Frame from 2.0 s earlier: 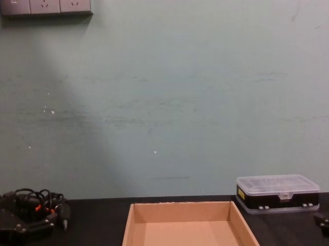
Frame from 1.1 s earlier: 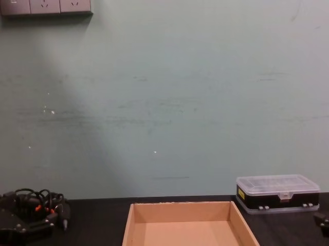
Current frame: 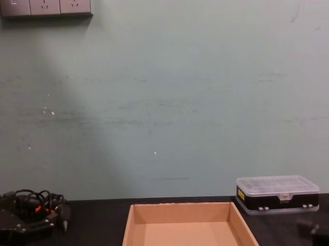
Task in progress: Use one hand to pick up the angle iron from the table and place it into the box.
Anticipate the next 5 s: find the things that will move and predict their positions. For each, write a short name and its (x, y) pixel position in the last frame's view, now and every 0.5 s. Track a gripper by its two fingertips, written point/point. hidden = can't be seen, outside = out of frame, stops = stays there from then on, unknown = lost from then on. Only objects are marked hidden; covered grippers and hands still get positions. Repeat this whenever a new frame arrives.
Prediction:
silver metal angle bracket: hidden hidden hidden hidden hidden hidden hidden hidden (242, 226) (224, 179) (205, 209)
right gripper: (315, 240)/(299, 228) outside outside outside outside outside outside outside (244, 215)/(248, 211) (224, 167)/(227, 163) (203, 196)/(207, 193)

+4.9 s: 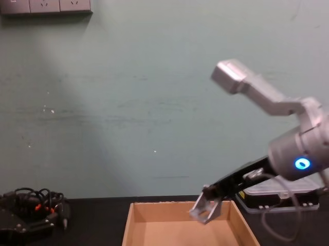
silver metal angle bracket: (207, 206) (201, 221) (199, 236) stops
right gripper: (204, 194)/(208, 191) (197, 205)/(203, 202) (190, 214)/(203, 207) (185, 215)/(208, 199) (214, 203)/(242, 180) (294, 216)/(312, 197) outside outside outside outside outside

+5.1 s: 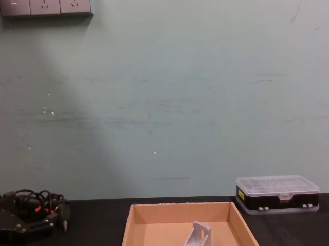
silver metal angle bracket: hidden hidden (322, 243) (262, 190) (223, 180) (208, 202) (209, 219) (212, 228) stops
right gripper: outside outside (315, 245)/(308, 235) (251, 184)/(261, 175) (210, 175)/(220, 170) (194, 198)/(204, 193) (193, 213)/(205, 206) (190, 214)/(209, 203) (191, 215)/(213, 201) (208, 215)/(231, 202) (226, 215)/(249, 202)

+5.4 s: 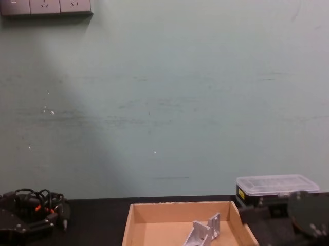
silver metal angle bracket: hidden hidden hidden hidden hidden hidden hidden hidden hidden (192, 202) (177, 211)
right gripper: (241, 215)/(263, 202) outside outside outside outside outside outside outside outside (193, 196)/(198, 188) (173, 205)/(178, 199)

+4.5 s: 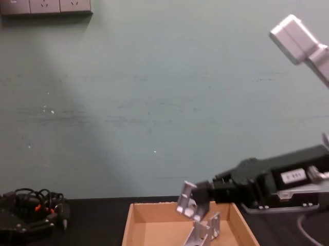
silver metal angle bracket: (192, 202) (177, 211) (166, 240) hidden hidden hidden hidden (159, 245) stops
right gripper: (193, 196)/(198, 188) (173, 205)/(178, 199) (159, 236)/(164, 229) (156, 240)/(165, 228) (152, 244)/(166, 227) (150, 243)/(167, 223) (149, 239)/(169, 216) (149, 235)/(170, 210) (174, 232)/(198, 206) (200, 229)/(227, 202) (215, 226)/(245, 200)

